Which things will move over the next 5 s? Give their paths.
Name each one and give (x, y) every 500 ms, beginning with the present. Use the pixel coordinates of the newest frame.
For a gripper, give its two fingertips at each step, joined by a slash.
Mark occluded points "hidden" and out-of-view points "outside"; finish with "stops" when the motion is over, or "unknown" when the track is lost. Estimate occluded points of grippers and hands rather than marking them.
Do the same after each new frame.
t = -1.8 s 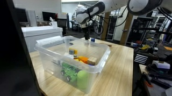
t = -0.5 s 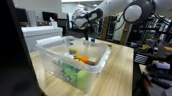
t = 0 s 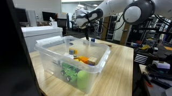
blue and green toy bricks: (86, 43) (86, 43) (86, 43) (82, 42) (68, 28) (67, 19) (74, 40) (87, 62) stops
red and white toy bricks: (87, 42) (87, 42) (86, 42) (84, 39) (71, 26) (71, 15) (76, 51) (74, 63) stops
gripper: (88, 38)/(89, 41) (87, 40)/(88, 43) (86, 41)/(87, 44) (84, 38)/(84, 41) (68, 26)/(68, 27) (66, 19)/(68, 16) (73, 20)/(79, 10) (78, 29)/(80, 27) (91, 33)/(91, 35) (96, 36)/(95, 40) (95, 39)/(93, 43)

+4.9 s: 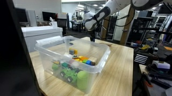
blue and green toy bricks: (87, 62) (87, 62) (87, 62) (89, 62) (91, 63) stops
red and white toy bricks: (74, 63) (74, 63) (74, 63) (77, 65) (80, 67) (82, 68) stops
dark blue toy block: (93, 41) (86, 37) (79, 33) (74, 43) (70, 55) (68, 62) stops
long brown paper packet: (102, 45) (102, 45) (102, 45) (102, 45) (102, 45) (102, 45) (102, 45) (102, 45) (102, 45) (98, 42) (88, 35)
gripper: (95, 39)/(93, 43) (94, 39)/(93, 42) (83, 32)/(81, 34) (66, 23)/(64, 24) (74, 25)/(76, 23) (85, 31)/(86, 33) (101, 34)/(101, 38) (107, 35)/(106, 39) (105, 42)/(104, 46) (104, 43)/(103, 45) (100, 39)/(100, 39)

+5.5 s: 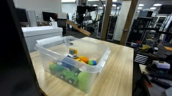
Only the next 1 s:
long brown paper packet: (78, 28) (65, 19) (76, 57)
gripper: (80, 28)/(80, 28) (68, 17)/(68, 17) (77, 22)/(79, 20)

